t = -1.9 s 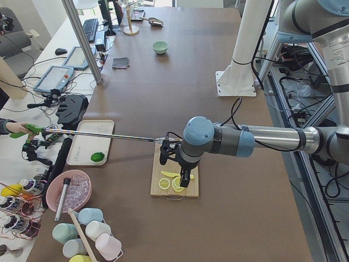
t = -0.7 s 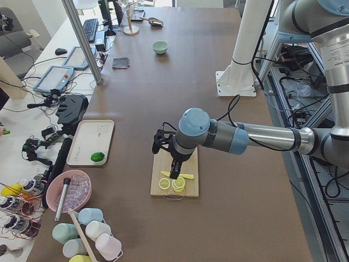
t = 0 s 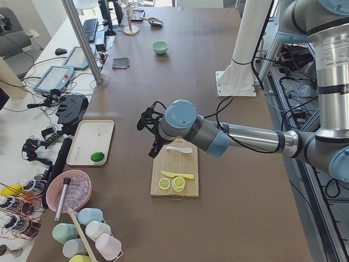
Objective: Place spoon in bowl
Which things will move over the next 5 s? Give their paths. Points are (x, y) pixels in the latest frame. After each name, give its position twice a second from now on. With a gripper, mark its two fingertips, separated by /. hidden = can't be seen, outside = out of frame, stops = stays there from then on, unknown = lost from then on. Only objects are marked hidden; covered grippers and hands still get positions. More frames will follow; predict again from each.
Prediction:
green bowl: (160, 47) (160, 47) (160, 47) (160, 47) (160, 47) (159, 47) (162, 53) (169, 66) (172, 74) (172, 77) (172, 80)
robot's right gripper: (180, 2)/outside (172, 14)/(173, 10) (162, 35)/(164, 30) (161, 44)/(163, 41) (161, 46)/(163, 44) (162, 46)/(162, 46) (162, 50)/(162, 50) (173, 66)/(173, 66) (177, 72)/(177, 71) (175, 74)/(176, 74) (169, 70)/(174, 66)

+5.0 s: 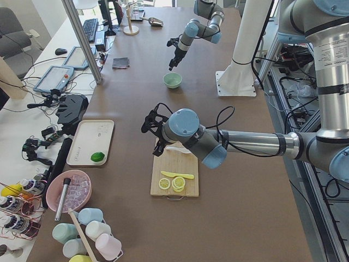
white spoon: (181, 150) (181, 150) (181, 150) (181, 150) (181, 150) (181, 150) (180, 147) (178, 141) hidden hidden (170, 77)
robot's left gripper: (156, 149)/(165, 132) (163, 142)/(168, 125) (167, 146)/(171, 131) (171, 150)/(175, 137) (172, 153)/(175, 146) (172, 153)/(173, 147) (172, 151)/(172, 148) (170, 141)/(170, 138) (165, 113)/(165, 110) (169, 87)/(169, 84) (169, 78)/(169, 76)
robot's right gripper: (170, 71)/(174, 68) (162, 49)/(167, 44) (162, 26)/(164, 21) (170, 9)/(169, 5) (173, 5)/(172, 1) (173, 4)/(172, 0) (174, 4)/(173, 0) (175, 4)/(174, 0) (178, 6)/(177, 2) stops

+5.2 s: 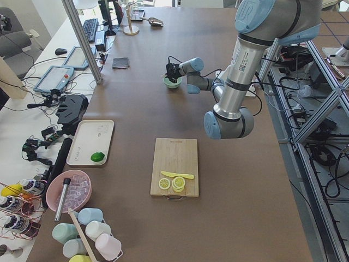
robot's left gripper: (167, 78)/(166, 76) (165, 82)/(165, 78) (168, 84)/(166, 72) (169, 93)/(169, 81) (164, 127)/(168, 113) (163, 155)/(170, 140) (159, 169)/(168, 153) (163, 177)/(171, 160) (168, 184)/(175, 165) (171, 186)/(177, 167) (172, 187)/(179, 169)
robot's right gripper: (179, 6)/(179, 2) (179, 6)/(179, 2) (180, 7)/(180, 3) (182, 6)/(182, 2) (185, 7)/(185, 3) stops

